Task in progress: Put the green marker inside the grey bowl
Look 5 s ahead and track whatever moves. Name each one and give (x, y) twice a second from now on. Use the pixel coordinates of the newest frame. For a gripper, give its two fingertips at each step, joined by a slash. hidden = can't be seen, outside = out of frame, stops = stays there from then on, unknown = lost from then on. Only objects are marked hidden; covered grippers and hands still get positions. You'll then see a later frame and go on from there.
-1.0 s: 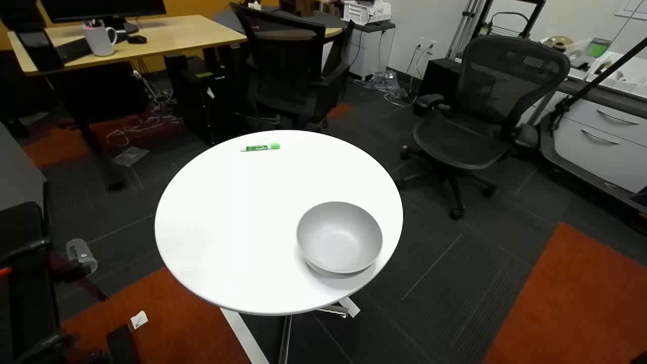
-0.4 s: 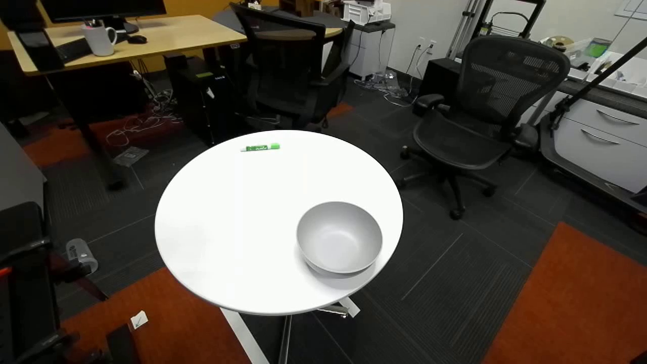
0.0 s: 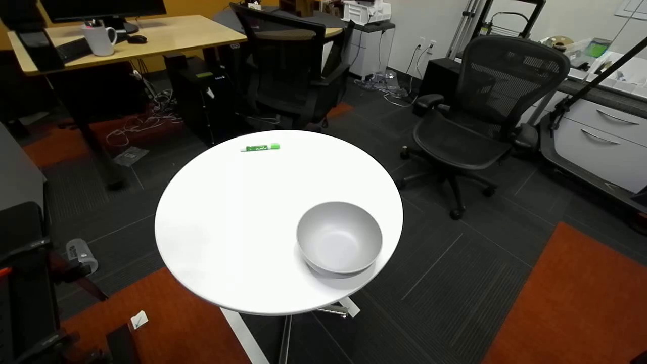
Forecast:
gripper: (59, 67)/(44, 46) (100, 81)/(88, 60) (144, 95)/(144, 74) (179, 104)/(180, 85) (210, 110)/(210, 92) (229, 124)/(228, 107) (247, 137)/(246, 120) (254, 148)/(251, 132) (256, 149)/(254, 136) (261, 150)/(260, 144) (265, 148)/(265, 145)

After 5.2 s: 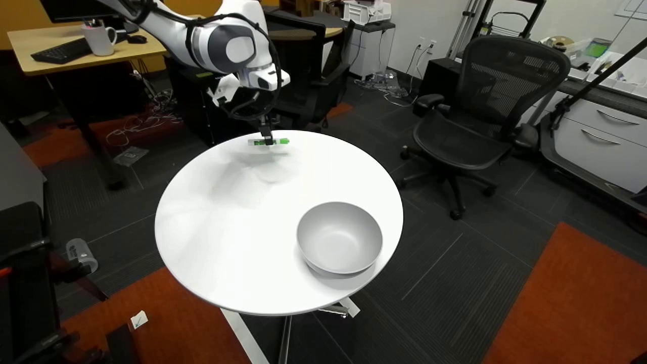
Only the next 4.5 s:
green marker: (269, 142) (267, 135) (245, 135) (244, 155) (227, 140) (231, 145) (266, 162) (295, 184) (315, 201) (323, 209)
gripper: (270, 144)/(270, 140) (269, 137)/(270, 133) (249, 138)/(250, 134) (250, 159)/(252, 155) (230, 141)/(231, 137) (235, 146)/(236, 142) (271, 161)/(271, 156) (299, 191)/(299, 186) (316, 208)/(316, 202) (329, 214)/(330, 205)

